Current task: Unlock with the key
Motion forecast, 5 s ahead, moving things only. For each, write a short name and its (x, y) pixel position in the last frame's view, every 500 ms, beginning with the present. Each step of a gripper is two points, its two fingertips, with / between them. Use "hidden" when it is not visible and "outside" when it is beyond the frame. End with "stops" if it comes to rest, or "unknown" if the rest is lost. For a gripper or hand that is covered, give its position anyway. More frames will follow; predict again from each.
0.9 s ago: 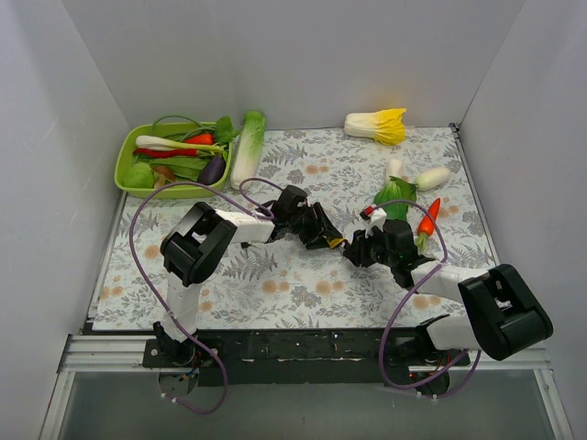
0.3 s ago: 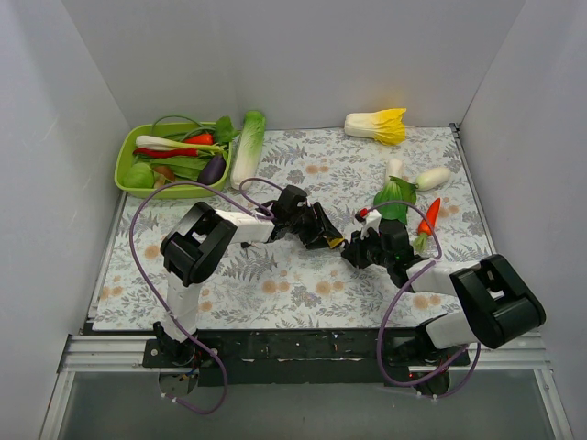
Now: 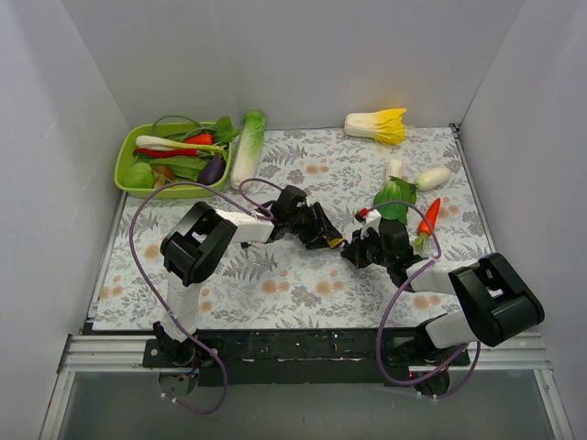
yellow padlock: (333, 240) (333, 240) (334, 240) (335, 241) (338, 227) (339, 223) (333, 235) (327, 245) (322, 251) (318, 256) (315, 253)
black-headed key: (346, 247) (345, 246) (345, 247) (343, 248) (344, 240) (346, 236) (338, 249) (328, 262) (323, 268) (317, 273) (314, 270)
robot's left gripper: (333, 245)/(341, 239) (333, 245)/(341, 239) (334, 244)/(342, 239) (335, 244)/(342, 241) (337, 233)/(344, 232) (342, 226)/(349, 225) (332, 242)/(337, 243) (326, 250)/(325, 254) (321, 260)/(317, 263) stops
robot's right gripper: (343, 252)/(343, 252) (341, 250)/(341, 250) (340, 248)/(340, 248) (340, 248)/(340, 248) (340, 239)/(340, 239) (341, 234)/(346, 231) (342, 221)/(354, 206) (335, 230)/(334, 212) (321, 239)/(315, 221) (317, 247)/(312, 235) (315, 242)/(313, 239)

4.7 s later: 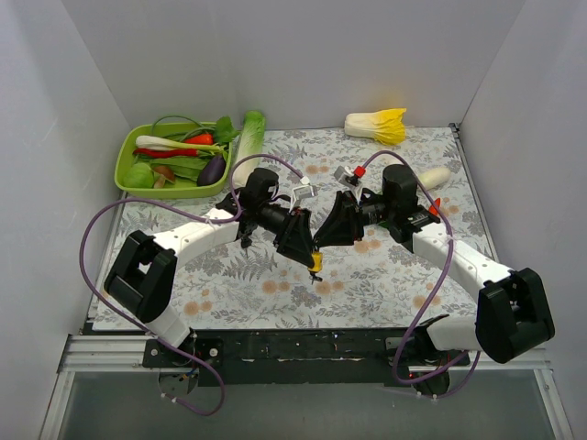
yellow padlock: (316, 258) (315, 249) (314, 240) (313, 233) (312, 230) hidden hidden (283, 251) (283, 235) stops
black-headed key: (315, 276) (314, 266) (313, 256) (312, 247) (311, 241) (304, 243) (295, 254) (285, 264) (285, 248) stops
robot's left gripper: (318, 261)/(314, 265) (318, 258)/(316, 262) (315, 238)/(318, 244) (308, 230)/(316, 235) (305, 225)/(315, 229) (286, 222)/(297, 224) (285, 243)/(296, 244) (280, 253)/(292, 254) (278, 236)/(290, 237) (273, 221)/(297, 221) (257, 214)/(283, 213)
robot's right gripper: (316, 245)/(313, 239) (314, 239)/(313, 236) (314, 222)/(315, 220) (307, 214)/(309, 212) (305, 210)/(308, 209) (303, 207)/(303, 207) (311, 205)/(323, 202) (322, 207)/(335, 204) (324, 208)/(337, 206) (326, 210)/(340, 207) (335, 206)/(348, 204)

